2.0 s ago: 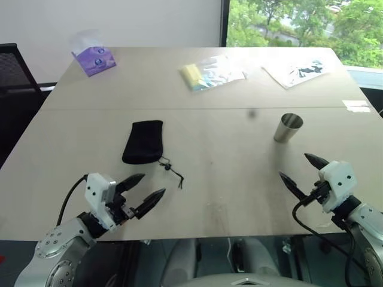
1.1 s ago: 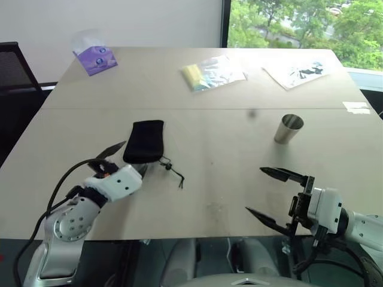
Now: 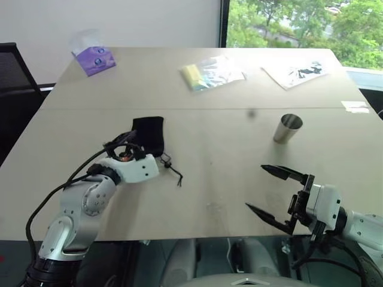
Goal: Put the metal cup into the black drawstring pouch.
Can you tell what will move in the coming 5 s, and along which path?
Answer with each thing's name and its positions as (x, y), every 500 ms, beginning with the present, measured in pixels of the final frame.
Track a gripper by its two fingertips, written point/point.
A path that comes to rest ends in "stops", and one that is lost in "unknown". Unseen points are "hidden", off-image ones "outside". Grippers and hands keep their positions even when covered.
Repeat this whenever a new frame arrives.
black drawstring pouch: (146, 138) (146, 138) (147, 138) (148, 133) (162, 129) (187, 128) (211, 127) (225, 131) (224, 122) (210, 126) (202, 127)
metal cup: (288, 128) (288, 128) (288, 128) (288, 128) (287, 127) (284, 126) (281, 124) (255, 127) (240, 140) (244, 139) (238, 136)
left gripper: (136, 130)/(150, 151) (137, 133)/(148, 151) (136, 134)/(147, 152) (141, 131)/(147, 139) (160, 125)/(164, 128) (192, 125)/(194, 128) (225, 124)/(225, 128) (237, 124)/(237, 128) (237, 131)/(236, 134) (222, 128)/(221, 131) (212, 128)/(211, 132)
right gripper: (245, 203)/(260, 166) (246, 205)/(261, 168) (247, 207)/(262, 170) (247, 200)/(264, 165) (253, 171)/(272, 147) (260, 151)/(274, 134) (266, 131)/(277, 122) (239, 128)/(251, 125) (228, 143)/(239, 136) (229, 136)/(240, 132) (223, 133)/(236, 131)

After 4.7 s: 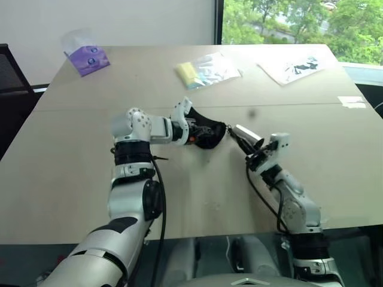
black drawstring pouch: (204, 128) (201, 127) (199, 122) (200, 111) (200, 100) (207, 127) (208, 126) (206, 126) (204, 129) (216, 126) (233, 123)
metal cup: (247, 137) (232, 136) (223, 135) hidden hidden (216, 130) (213, 127) (208, 129) (205, 133) (220, 128) (235, 121)
left gripper: (214, 129)/(213, 133) (210, 127)/(210, 131) (211, 123)/(210, 126) (217, 114)/(216, 118) (223, 105)/(223, 109) (217, 116)/(217, 119) (213, 111)/(213, 114) (209, 110)/(209, 113) (206, 115)/(206, 118) (224, 113)/(223, 117) (224, 113)/(229, 124)
right gripper: (229, 130)/(242, 130) (218, 134)/(231, 131) (210, 132)/(222, 127) (205, 121)/(216, 116) (199, 109)/(209, 105) (209, 132)/(221, 119) (225, 138)/(241, 117) (222, 132)/(233, 116) (222, 123)/(227, 116) (268, 99)/(271, 94) (281, 91)/(284, 87)

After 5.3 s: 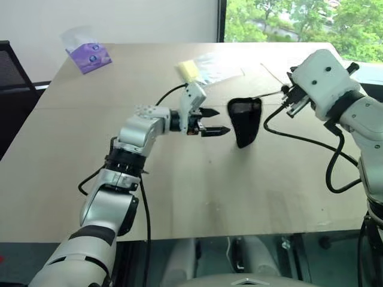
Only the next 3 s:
black drawstring pouch: (245, 121) (256, 121) (259, 123) (253, 125) (217, 94) (226, 128) (228, 128)
left gripper: (220, 113)/(230, 130) (263, 82)/(274, 103) (281, 84)/(283, 90) (259, 100)/(262, 107) (227, 90)/(227, 95) (236, 111)/(251, 127) (175, 140)/(194, 152)
right gripper: (283, 90)/(287, 86) (278, 88)/(281, 84) (275, 85)/(279, 81) (349, 14)/(351, 10) (327, 75)/(329, 71) (311, 155)/(311, 150) (313, 187)/(336, 173)

